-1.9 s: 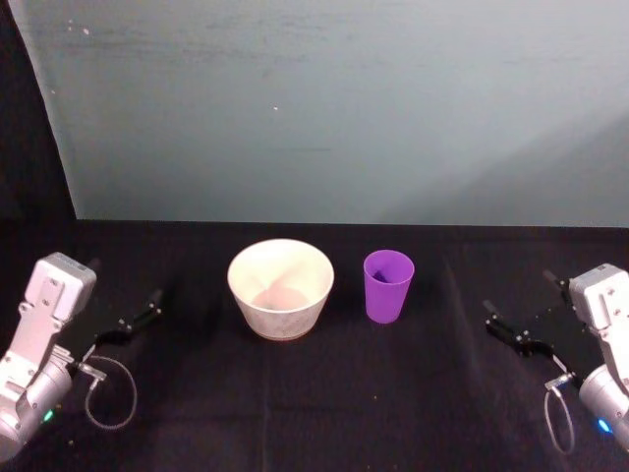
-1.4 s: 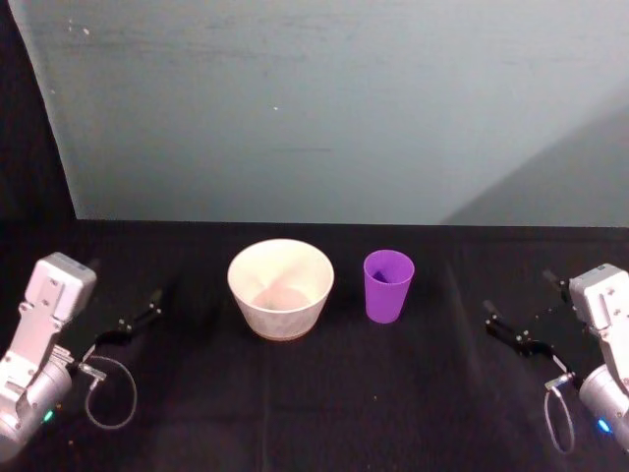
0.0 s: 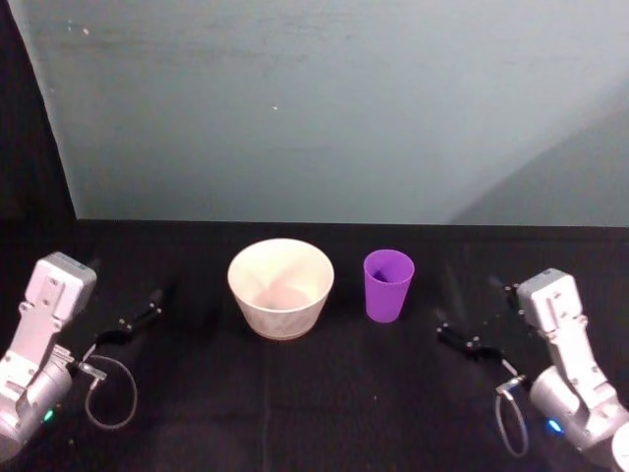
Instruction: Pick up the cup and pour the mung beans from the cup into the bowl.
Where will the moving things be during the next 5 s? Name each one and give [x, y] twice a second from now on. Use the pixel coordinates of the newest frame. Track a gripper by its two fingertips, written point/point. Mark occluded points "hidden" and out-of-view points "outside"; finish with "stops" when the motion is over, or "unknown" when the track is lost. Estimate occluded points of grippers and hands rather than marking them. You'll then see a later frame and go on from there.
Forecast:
purple plastic cup: [387, 285] [387, 285] [387, 285] [387, 285] [388, 282] [401, 263] [409, 248] stops
robot's right gripper: [436, 318]/[487, 287] [392, 311]/[439, 281] [370, 298]/[415, 271] [357, 289]/[402, 263] [360, 281]/[394, 262] [373, 261]/[408, 243] [383, 247]/[420, 229] stops

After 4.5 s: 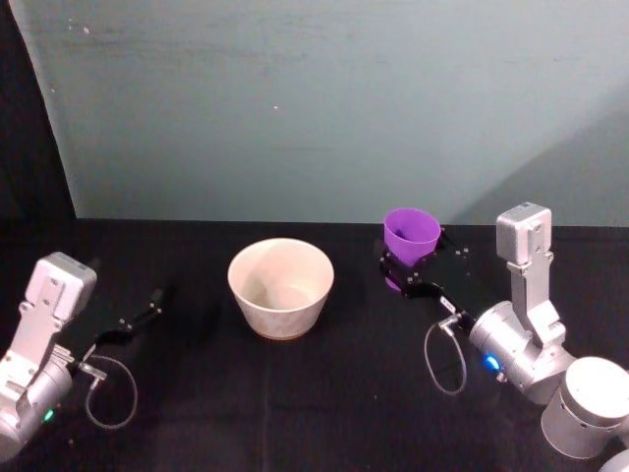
purple plastic cup: [408, 248] [408, 248] [408, 248] [408, 248] [408, 248] [408, 248] [408, 248] [408, 248] [391, 239] [365, 233] [341, 226]
robot's right gripper: [382, 247]/[419, 229] [382, 247]/[419, 229] [382, 247]/[419, 229] [382, 247]/[419, 229] [382, 247]/[419, 229] [382, 247]/[419, 229] [382, 247]/[419, 229] [382, 247]/[419, 229] [365, 243]/[400, 218] [341, 245]/[368, 209] [325, 241]/[342, 200]

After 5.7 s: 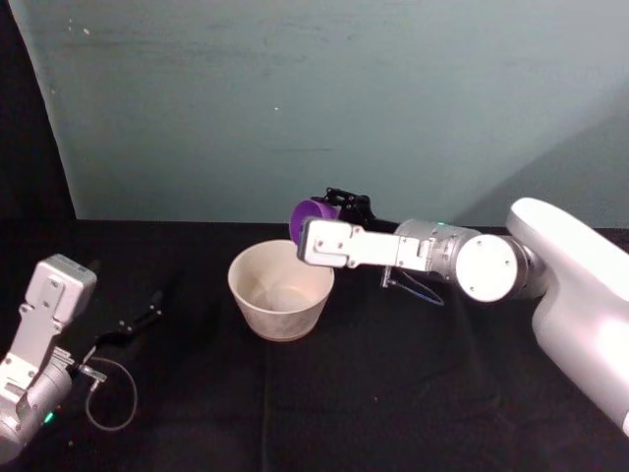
purple plastic cup: [321, 225] [313, 228] [305, 233] [303, 238] [301, 241] [299, 244] [297, 246] [296, 248] stops
green mung beans: hidden hidden hidden [296, 253] [292, 257] [288, 262] [283, 267] [281, 275] [279, 283] [280, 288] [280, 292]
robot's right gripper: [312, 246]/[317, 203] [306, 249]/[306, 206] [301, 253]/[295, 212] [301, 259]/[292, 219] [300, 260]/[288, 221] [299, 261]/[285, 223] [297, 264]/[283, 226] [297, 265]/[281, 228] [295, 265]/[279, 229] [294, 266]/[276, 230] [295, 266]/[275, 232]

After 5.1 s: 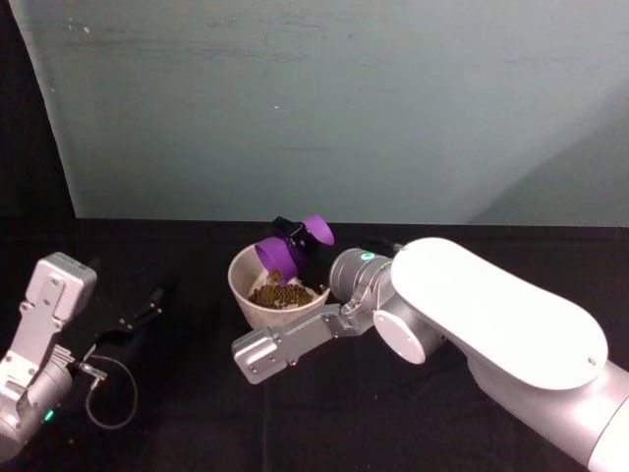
purple plastic cup: [292, 249] [290, 247] [289, 246] [296, 239] [321, 222] [348, 234] [374, 245] [383, 257] [391, 270] [390, 279] [387, 287]
robot's right gripper: [295, 265]/[274, 232] [294, 261]/[270, 231] [293, 261]/[266, 233] [296, 253]/[279, 218] [315, 242]/[319, 199] [339, 246]/[359, 206] [353, 257]/[383, 223] [359, 265]/[393, 241] [364, 274]/[400, 255] [363, 276]/[399, 257] [364, 291]/[399, 272]

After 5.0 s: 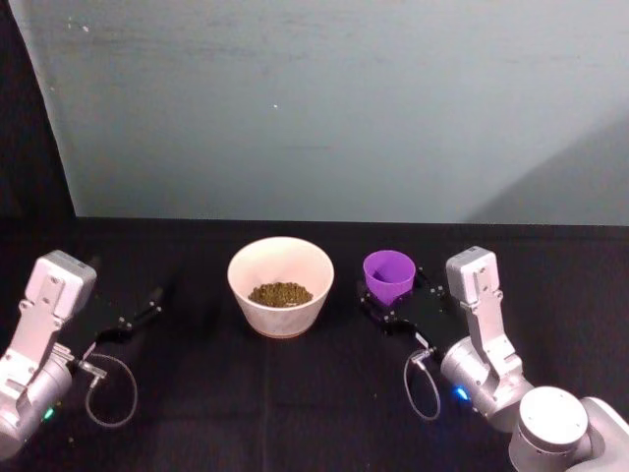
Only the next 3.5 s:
purple plastic cup: [387, 287] [386, 296] [388, 300] stops
robot's right gripper: [364, 291]/[399, 272] [361, 297]/[400, 276] [366, 273]/[415, 248] [388, 245]/[439, 221] [437, 250]/[491, 234] [440, 266]/[493, 251] stops

